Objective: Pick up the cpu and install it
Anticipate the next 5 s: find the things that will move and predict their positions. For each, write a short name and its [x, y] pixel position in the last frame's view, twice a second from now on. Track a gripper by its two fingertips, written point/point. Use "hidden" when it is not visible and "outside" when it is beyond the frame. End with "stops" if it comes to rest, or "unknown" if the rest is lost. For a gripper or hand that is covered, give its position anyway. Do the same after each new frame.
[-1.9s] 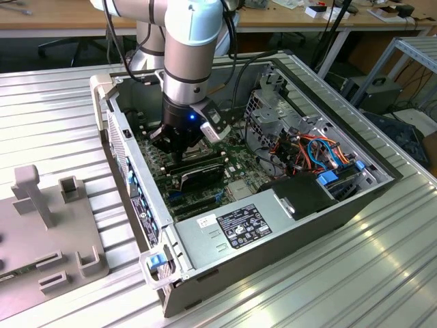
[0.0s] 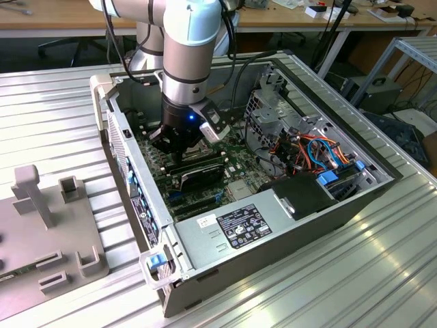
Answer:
gripper: [177, 160]/[177, 160] [176, 160]/[176, 160] [176, 160]/[176, 160] [176, 159]/[176, 159] [177, 157]/[176, 157] [177, 157]/[177, 157] [183, 155]/[183, 155] [189, 154]/[189, 154] [191, 152]/[191, 152] [192, 149]/[191, 149] [195, 148]/[194, 148]

